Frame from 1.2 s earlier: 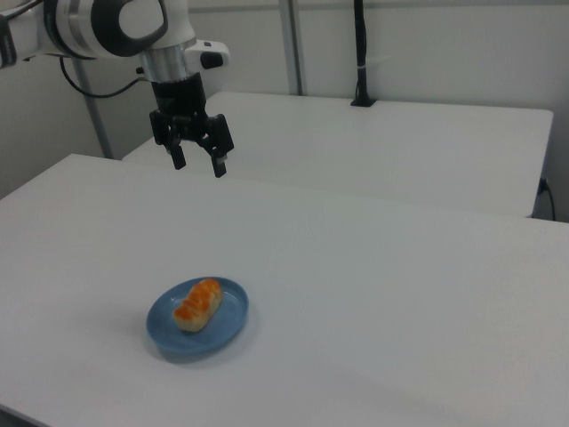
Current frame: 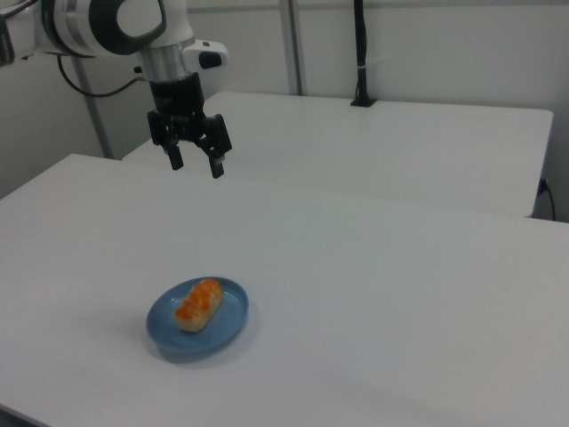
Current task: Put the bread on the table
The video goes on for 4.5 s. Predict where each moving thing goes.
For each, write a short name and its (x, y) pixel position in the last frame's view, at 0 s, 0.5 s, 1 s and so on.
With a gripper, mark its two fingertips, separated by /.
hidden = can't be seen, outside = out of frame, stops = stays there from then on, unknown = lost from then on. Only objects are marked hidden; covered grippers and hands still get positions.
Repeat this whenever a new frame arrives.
orange-topped bread roll: (198, 305) (198, 305) (198, 305) (198, 305) (198, 305) (199, 306) (238, 270) (272, 252) (289, 267) (307, 283)
gripper: (218, 176)/(181, 169) (218, 176)/(180, 170) (220, 181)/(181, 176) (213, 240)/(173, 235) (211, 300)/(172, 299) (214, 316)/(183, 314) (216, 276)/(196, 275) (302, 270)/(280, 268) (319, 288)/(287, 285) (322, 258)/(286, 255)

